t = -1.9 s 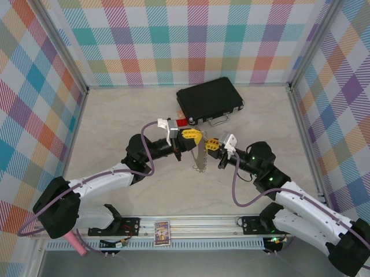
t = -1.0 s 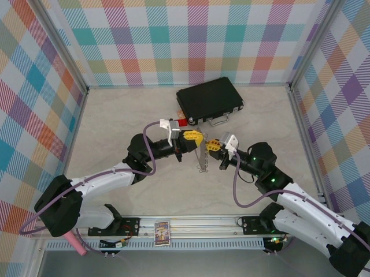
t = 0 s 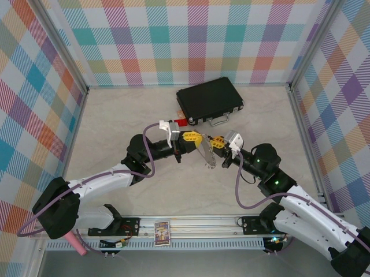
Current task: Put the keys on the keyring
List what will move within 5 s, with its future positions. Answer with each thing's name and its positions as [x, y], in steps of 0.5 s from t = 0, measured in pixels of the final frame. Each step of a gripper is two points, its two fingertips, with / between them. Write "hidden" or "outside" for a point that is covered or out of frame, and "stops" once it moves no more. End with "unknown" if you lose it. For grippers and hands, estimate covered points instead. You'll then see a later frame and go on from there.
metal keyring plate: [205, 149] [204, 151] [200, 152] [200, 154] [200, 155] [198, 153] [195, 149] [178, 138] [166, 128] [169, 137] [173, 144]
key with black tag: [195, 134] [195, 135] [194, 137] [197, 139] [201, 140] [206, 140] [205, 136] hidden hidden hidden hidden
key with black-and-white tag: [212, 139] [211, 140] [208, 142] [207, 142] [207, 142] [206, 141] [200, 138] [183, 126] [171, 118] [177, 128] [182, 140]
robot's left gripper: [202, 137]/[202, 137] [201, 139]/[201, 139] [197, 141]/[197, 141] [197, 144]/[197, 145] [196, 141]/[198, 146] [192, 139]/[196, 146] [182, 134]/[191, 146] [149, 129]/[168, 141] [143, 131]/[162, 141] stops
robot's right gripper: [211, 140]/[211, 140] [210, 142]/[210, 142] [206, 144]/[207, 144] [207, 143]/[207, 143] [207, 143]/[207, 143] [206, 142]/[206, 142] [201, 139]/[202, 139] [184, 130]/[184, 130] [172, 119]/[172, 119] [178, 132]/[178, 132] [182, 141]/[182, 141]

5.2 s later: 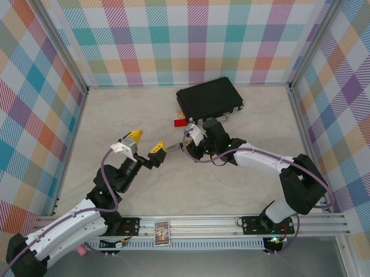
metal keyring plate: [175, 148] [178, 152] [181, 157] [183, 159] [184, 159] stops
key with black-and-white tag: [184, 145] [188, 150] [192, 155] [194, 157] [195, 158] stops
robot's left gripper: [143, 131]/[163, 141] [143, 132]/[163, 142] [143, 133]/[163, 142] [143, 133]/[163, 142] [144, 133]/[163, 142] [144, 133]/[164, 143] [144, 133]/[164, 142] [145, 134]/[166, 140] [123, 129]/[146, 127] [111, 137]/[131, 135] [119, 140]/[139, 139]
robot's right gripper: [183, 149]/[183, 148] [192, 161]/[192, 160] [200, 170]/[200, 170] [203, 173]/[203, 173] [205, 178]/[206, 178] [206, 183]/[210, 182] [208, 176]/[213, 174] [207, 159]/[223, 153] [243, 135]/[266, 135] [251, 137]/[272, 139] [247, 135]/[267, 136]

